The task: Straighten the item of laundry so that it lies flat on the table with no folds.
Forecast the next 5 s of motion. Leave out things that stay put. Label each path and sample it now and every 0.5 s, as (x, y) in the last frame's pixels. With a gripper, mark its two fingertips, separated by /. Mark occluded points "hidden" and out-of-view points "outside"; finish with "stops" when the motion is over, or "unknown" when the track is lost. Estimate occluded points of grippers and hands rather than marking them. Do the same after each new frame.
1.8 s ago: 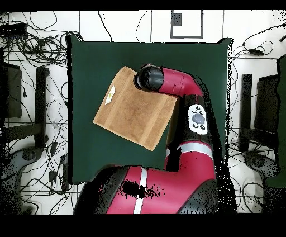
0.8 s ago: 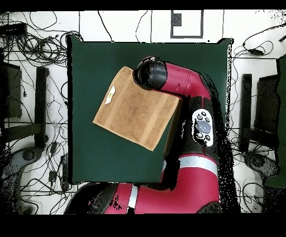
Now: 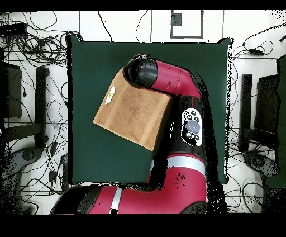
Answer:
gripper: (144, 61)/(148, 70) (141, 60)/(144, 69) (145, 62)/(147, 71) (148, 68)/(151, 76) (146, 70)/(149, 78) (137, 65)/(140, 74) (132, 63)/(135, 71) (135, 63)/(138, 72) (137, 70)/(139, 78) (137, 75)/(139, 83) (137, 78)/(140, 86)

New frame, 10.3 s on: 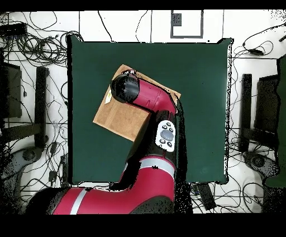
gripper: (134, 75)/(136, 84) (134, 79)/(136, 87) (132, 83)/(134, 91) (127, 83)/(129, 92) (127, 82)/(129, 90) (128, 82)/(130, 90) (136, 77)/(138, 85) (143, 65)/(144, 75) stops

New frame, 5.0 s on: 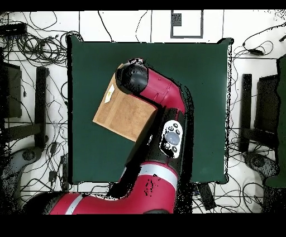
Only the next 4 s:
gripper: (141, 65)/(142, 74) (144, 62)/(146, 72) (168, 63)/(169, 73) (186, 67)/(188, 77) (197, 59)/(201, 69) (201, 55)/(206, 65) (198, 54)/(204, 64) stops

